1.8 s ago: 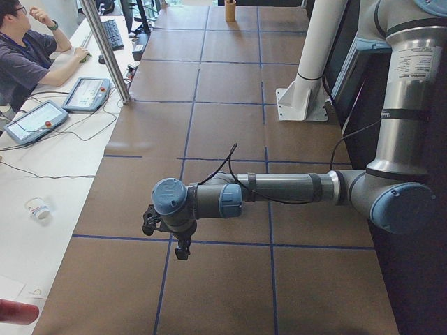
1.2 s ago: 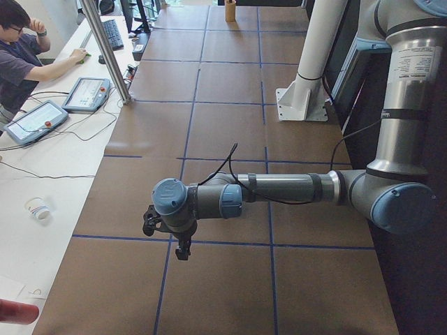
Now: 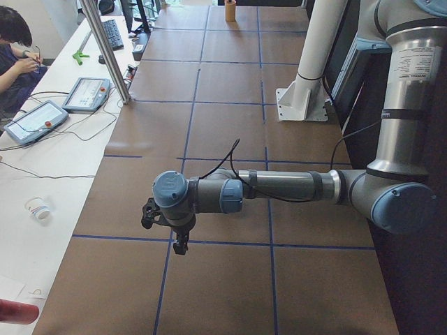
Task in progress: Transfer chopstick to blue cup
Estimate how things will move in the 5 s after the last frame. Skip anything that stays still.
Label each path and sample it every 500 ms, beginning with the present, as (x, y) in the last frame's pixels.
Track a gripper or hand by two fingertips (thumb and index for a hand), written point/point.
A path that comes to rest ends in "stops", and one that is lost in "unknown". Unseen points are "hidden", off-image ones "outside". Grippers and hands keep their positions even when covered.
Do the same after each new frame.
blue cup: hidden (219, 186) (219, 186) (219, 186) (219, 186) (219, 186) (219, 186) (216, 177) (212, 148) (212, 110) (220, 94)
hand on the left: (35, 61)/(39, 65) (13, 44)/(19, 42) (13, 43)/(19, 41) (15, 44)/(21, 43) (13, 44)/(19, 43) (12, 44)/(17, 42) stops
hand on the right: (36, 57)/(40, 61) (39, 61)/(42, 65) (40, 62)/(44, 67) stops
robot's left gripper: (186, 247)/(192, 221) (199, 214)/(202, 191) (210, 200)/(211, 179) (214, 201)/(214, 181) (216, 200)/(217, 181) (216, 201)/(217, 182) (217, 197)/(217, 188) (216, 185)/(216, 184) (210, 158)/(210, 158) (215, 110)/(215, 109) (224, 96)/(224, 96)

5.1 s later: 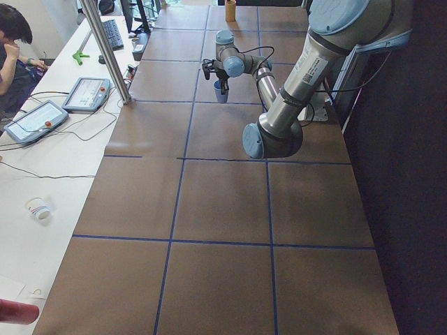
robot's left gripper: (224, 95)/(223, 94) (223, 93)/(223, 93) (223, 95)/(223, 95) (224, 100)/(223, 95) (225, 96)/(221, 84) (226, 91)/(221, 78) (223, 94)/(218, 80) (222, 97)/(217, 83) stops

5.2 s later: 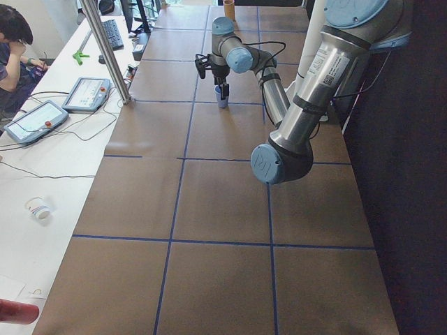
pink chopstick: (228, 2) hidden hidden hidden hidden (211, 34) (214, 61) (215, 74) (215, 80) (214, 86) (214, 87)
robot's left gripper: (223, 100)/(217, 86) (223, 100)/(217, 87) (223, 100)/(217, 86) (220, 107)/(215, 93) (208, 127)/(208, 112) (195, 152)/(199, 135) (182, 175)/(189, 157) (182, 180)/(189, 162) (182, 180)/(189, 162) (182, 181)/(189, 162) (182, 184)/(189, 165)
robot's right gripper: outside outside outside outside outside (201, 26)/(201, 25) (205, 49)/(205, 49) (203, 59)/(203, 58) (207, 64)/(207, 63) (209, 66)/(209, 58) (210, 43)/(209, 36)

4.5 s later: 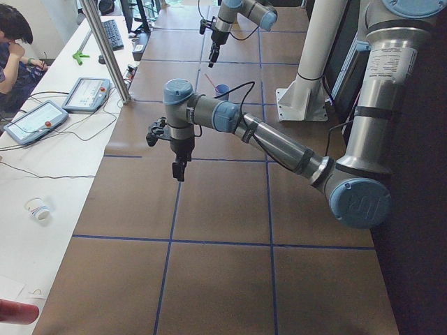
hand on the left: (13, 43)/(20, 43) (13, 43)/(19, 43) (13, 43)/(18, 43) (14, 43)/(21, 43) (18, 45)/(25, 45) (37, 59)/(42, 62) (33, 58)/(39, 59) (30, 58)/(35, 57) (31, 57)/(33, 58) (32, 56)/(31, 60) (34, 49)/(30, 53)
hand on the right: (43, 64)/(47, 68) (43, 64)/(47, 68) (43, 64)/(47, 68) (43, 64)/(47, 68) (43, 63)/(47, 68) (42, 61)/(45, 65) (35, 57)/(38, 57) (29, 52)/(32, 49) (45, 52)/(49, 49) (65, 53)/(70, 52) (78, 54)/(84, 54)
robot's left gripper: (182, 181)/(189, 162) (182, 184)/(189, 165) (183, 212)/(190, 190) (184, 230)/(192, 206) (194, 244)/(200, 219) (198, 256)/(203, 231) (198, 252)/(202, 226) (195, 250)/(199, 225) stops
robot's right gripper: (209, 65)/(209, 58) (210, 41)/(209, 34) (211, 16)/(209, 9) (217, 1)/outside (222, 0)/outside (223, 0)/outside (222, 1)/outside outside outside stops

